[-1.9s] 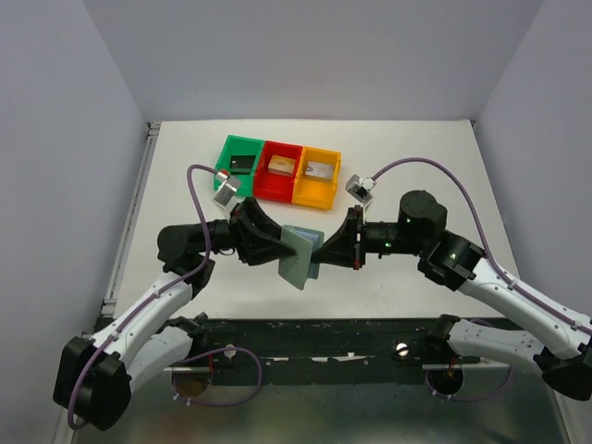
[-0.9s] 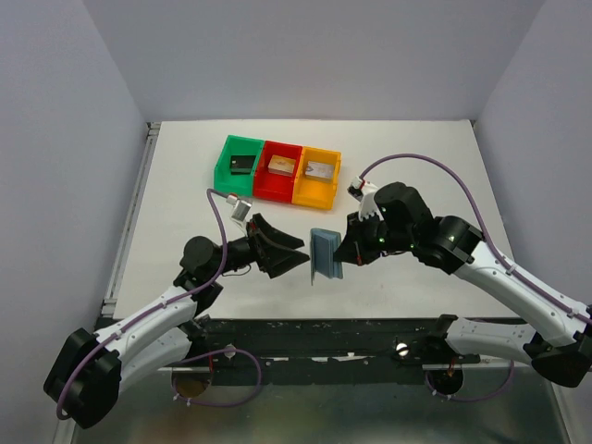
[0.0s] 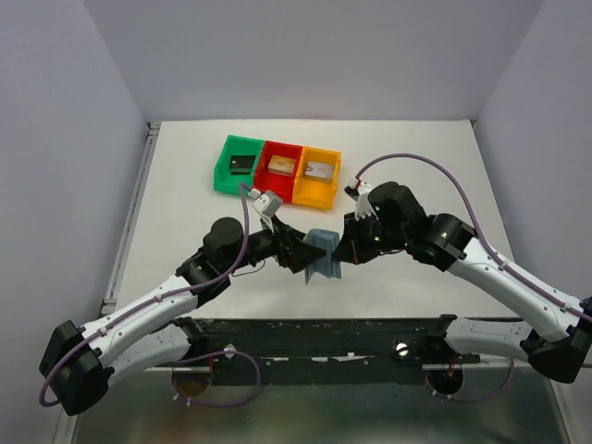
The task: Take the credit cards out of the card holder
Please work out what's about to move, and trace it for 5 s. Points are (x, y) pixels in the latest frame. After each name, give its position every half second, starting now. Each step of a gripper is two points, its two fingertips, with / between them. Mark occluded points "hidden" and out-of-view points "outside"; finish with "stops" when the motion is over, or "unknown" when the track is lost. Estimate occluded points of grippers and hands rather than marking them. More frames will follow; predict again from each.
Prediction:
robot's left gripper: (309, 236)/(326, 250) (311, 237)/(331, 252) (309, 236)/(329, 249) (303, 235)/(323, 248) (300, 239)/(312, 247) (304, 239)/(310, 243) (300, 235)/(313, 245) (298, 234)/(311, 244) stops

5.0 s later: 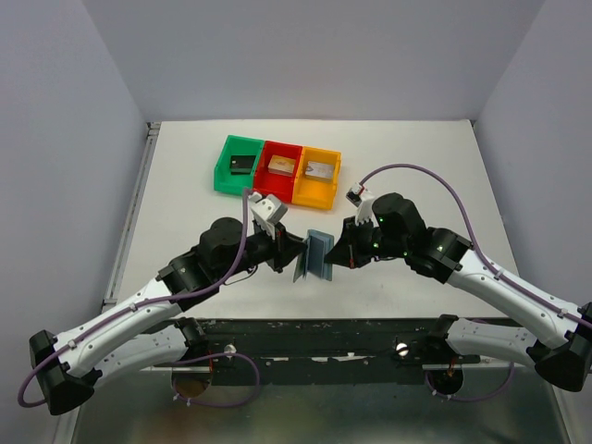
robot's left gripper: (305, 244)/(308, 246) (310, 245)/(310, 245) (300, 239)/(314, 250) (295, 235)/(316, 252) (295, 232)/(316, 249) (300, 237)/(311, 246) (297, 236)/(319, 252) (298, 234)/(323, 253) (301, 236)/(324, 253) (302, 237)/(321, 252) (296, 236)/(313, 249)

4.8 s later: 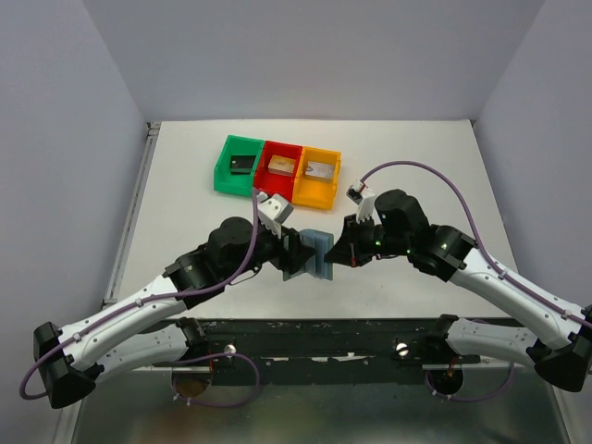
gray-green card holder: (309, 254) (309, 253) (309, 253) (309, 253) (310, 253) (311, 257) (314, 262) (314, 259) (318, 264) (323, 268) (325, 269)
black credit card: hidden (295, 253) (296, 253) (297, 253) (297, 253) (295, 253) (298, 260) (301, 260) (306, 265) (311, 268) (313, 269)
robot's left gripper: (298, 236)/(316, 250) (289, 238)/(305, 249) (286, 235)/(308, 252) (296, 242)/(304, 249) (297, 246)/(306, 253) (298, 252)/(299, 252) (300, 258)/(300, 259) (303, 256)/(304, 256) (308, 260)/(309, 260) (309, 261)/(314, 262) (299, 261)/(312, 262)
robot's right gripper: (327, 257)/(327, 257) (328, 257)/(328, 257) (328, 257)/(328, 257) (328, 257)/(328, 257) (328, 256)/(328, 256) (325, 259)/(334, 254) (337, 254)/(349, 247) (326, 270)/(335, 266) (317, 269)/(325, 266) (325, 271)/(332, 269) (324, 270)/(331, 269)

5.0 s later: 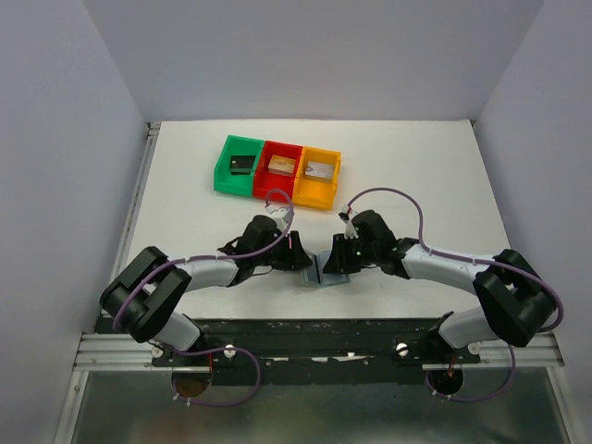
robot's left gripper: (299, 261)/(312, 262) (297, 250)/(308, 250) (285, 246)/(303, 247) (290, 247)/(299, 247) (322, 255)/(326, 256) (306, 272)/(308, 272) (306, 270)/(309, 271) (303, 269)/(309, 269) (299, 253)/(312, 255) (292, 266)/(297, 266) (292, 270)/(295, 270)
robot's right gripper: (324, 270)/(331, 269) (325, 270)/(332, 269) (327, 272)/(334, 271) (325, 269)/(331, 268) (325, 269)/(331, 268) (330, 267)/(336, 266) (342, 270)/(349, 270) (348, 262)/(355, 262) (339, 248)/(351, 243) (314, 259)/(322, 257) (309, 266)/(316, 264)

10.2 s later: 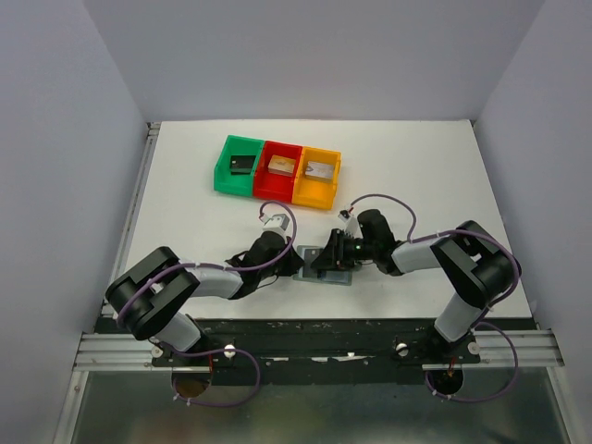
black credit card: (314, 264) (313, 262) (312, 261) (313, 261) (314, 261) (316, 261) (318, 260) (326, 256) (333, 253) (339, 251) (338, 250)
robot's left gripper: (304, 263)/(304, 263) (304, 263)/(304, 263) (304, 263)/(304, 263) (304, 263)/(304, 263) (304, 263)/(304, 263) (304, 263)/(304, 263) (304, 263)/(304, 263) (304, 263)/(304, 263) (297, 266)/(298, 266) (287, 257)/(304, 258) (290, 234)/(303, 243)
robot's right gripper: (311, 266)/(317, 268) (311, 264)/(318, 266) (308, 260)/(314, 262) (307, 261)/(312, 263) (310, 263)/(315, 265) (315, 262)/(319, 263) (318, 262)/(320, 263) (327, 260)/(327, 260) (337, 256)/(337, 256) (342, 254)/(342, 254) (333, 256)/(333, 256)

